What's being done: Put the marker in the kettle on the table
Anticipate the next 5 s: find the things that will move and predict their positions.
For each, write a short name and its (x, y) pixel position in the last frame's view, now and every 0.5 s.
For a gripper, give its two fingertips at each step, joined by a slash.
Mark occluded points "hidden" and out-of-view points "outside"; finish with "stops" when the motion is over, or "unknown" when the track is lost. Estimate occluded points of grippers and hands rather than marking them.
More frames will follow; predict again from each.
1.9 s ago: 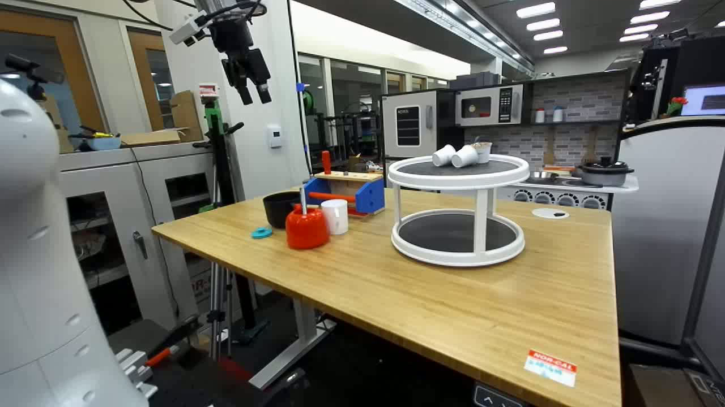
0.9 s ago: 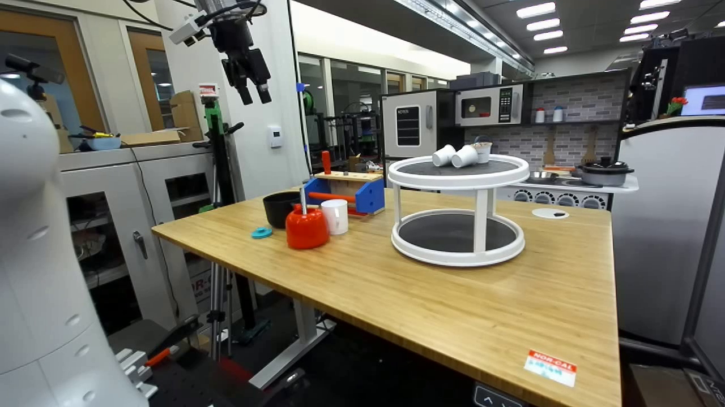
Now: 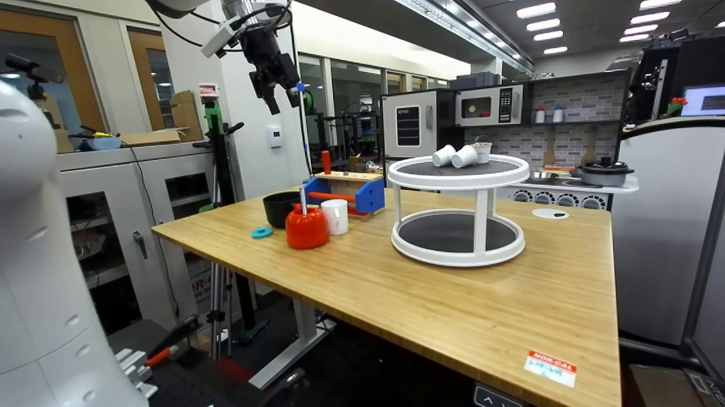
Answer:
gripper: (297, 106)/(278, 114) (298, 124)/(276, 128) (292, 141)/(269, 145) (287, 150)/(263, 154) (291, 156)/(268, 162) (291, 157)/(268, 162) (292, 157)/(268, 162) (292, 157)/(269, 162) (298, 162)/(277, 167) (312, 171)/(291, 178) (309, 173)/(289, 179)

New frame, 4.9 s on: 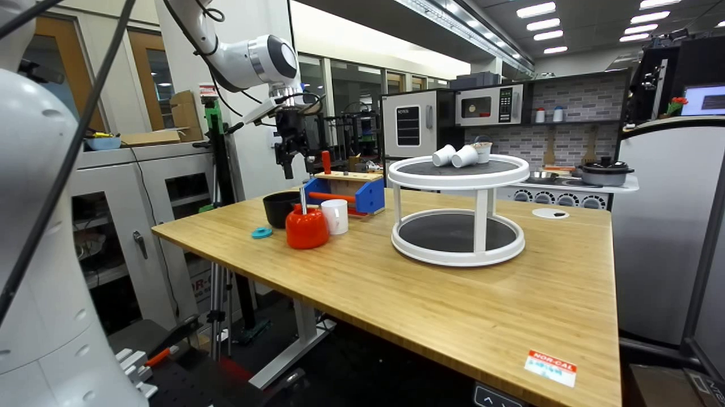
gripper: (311, 173)/(291, 179) (300, 180)/(279, 183) (310, 184)/(289, 188) (320, 185)/(300, 189) (315, 187)/(294, 191) (311, 187)/(290, 192) (311, 188)/(289, 192) (309, 189)/(288, 194) (311, 190)/(290, 195) (309, 194)/(297, 197) (309, 196)/(301, 197)

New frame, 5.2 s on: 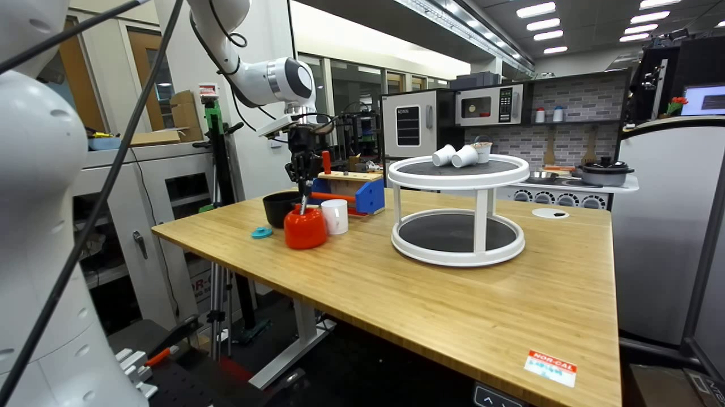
marker with blue cap: (302, 213) (302, 210) (314, 191) (314, 175) (297, 164) (281, 163) (276, 167) (269, 174) (258, 184) (243, 197) (234, 199)
gripper: (308, 196)/(304, 197) (308, 195)/(304, 195) (318, 173)/(315, 174) (317, 152)/(313, 153) (300, 140)/(295, 141) (276, 136)/(271, 137) (271, 141)/(266, 143) (269, 148)/(264, 150) (253, 158)/(248, 161) (242, 173)/(236, 176) (233, 176)/(227, 179)

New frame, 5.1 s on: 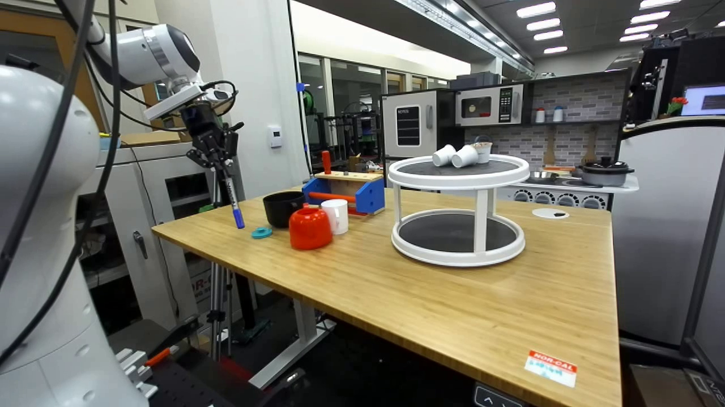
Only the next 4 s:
marker with blue cap: (232, 199) (245, 205) (251, 213) (256, 220) (259, 223) (261, 231) (263, 242) (246, 249) (228, 255)
gripper: (231, 176)/(226, 179) (237, 181)/(232, 184) (246, 198)/(241, 201) (252, 202)/(247, 206) (254, 204)/(249, 207) (251, 207)/(246, 210) (256, 213)/(245, 220) (261, 212)/(238, 228) (266, 212)/(240, 228)

